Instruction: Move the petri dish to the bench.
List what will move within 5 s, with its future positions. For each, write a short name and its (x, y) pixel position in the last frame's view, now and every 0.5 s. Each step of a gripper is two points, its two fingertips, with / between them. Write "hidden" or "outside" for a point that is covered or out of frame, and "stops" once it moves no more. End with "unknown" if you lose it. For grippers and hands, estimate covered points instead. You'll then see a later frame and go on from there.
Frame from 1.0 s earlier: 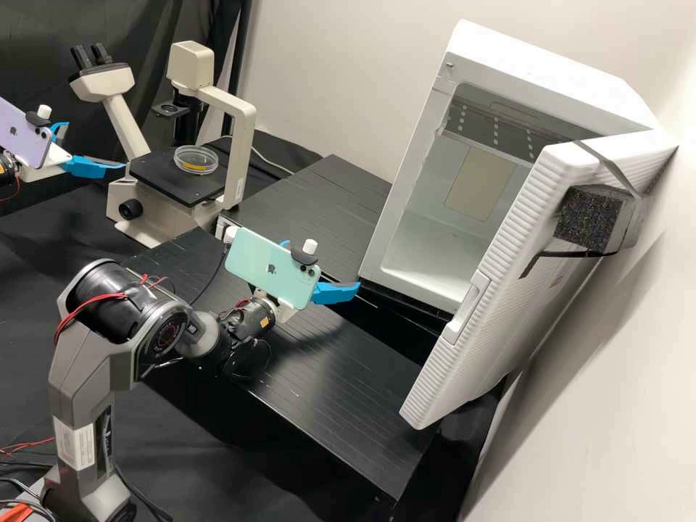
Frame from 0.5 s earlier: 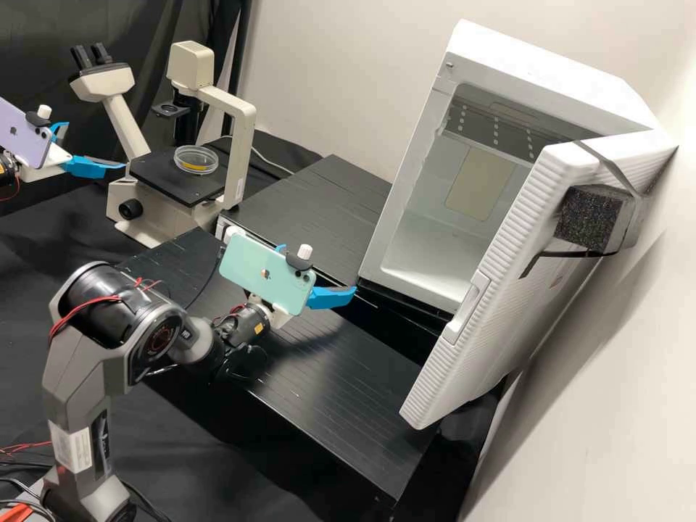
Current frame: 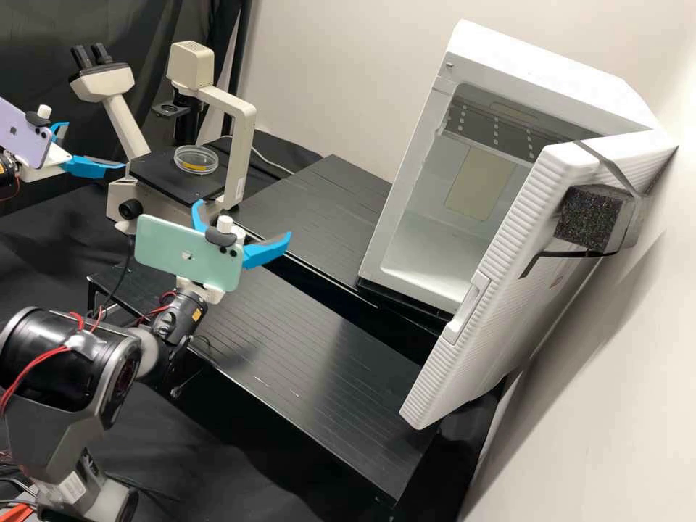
robot's right gripper: (291, 241)/(192, 204) (249, 186)/(145, 161) (220, 156)/(120, 139) (220, 153)/(128, 135) (219, 161)/(131, 142) (220, 171)/(136, 141) (223, 174)/(141, 148) (228, 175)/(149, 149) (230, 173)/(152, 150) (219, 172)/(169, 159) (218, 173)/(168, 160)

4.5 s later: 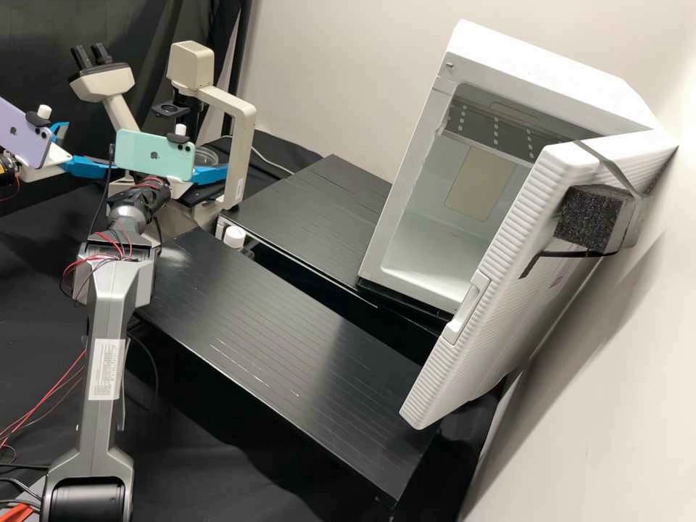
clear petri dish with yellow contents: (196, 160) (195, 160) (195, 160) (193, 163) (191, 167) (196, 178) (214, 199) (235, 229) (261, 275) (282, 311) (282, 312)
robot's right gripper: (219, 172)/(169, 159) (218, 173)/(168, 160) (217, 173)/(167, 160) (217, 173)/(166, 159) (216, 174)/(164, 158) (217, 173)/(161, 156) (229, 191)/(170, 174) (264, 237)/(205, 216) (296, 311)/(242, 281) (311, 334)/(243, 289) (314, 343)/(234, 290)

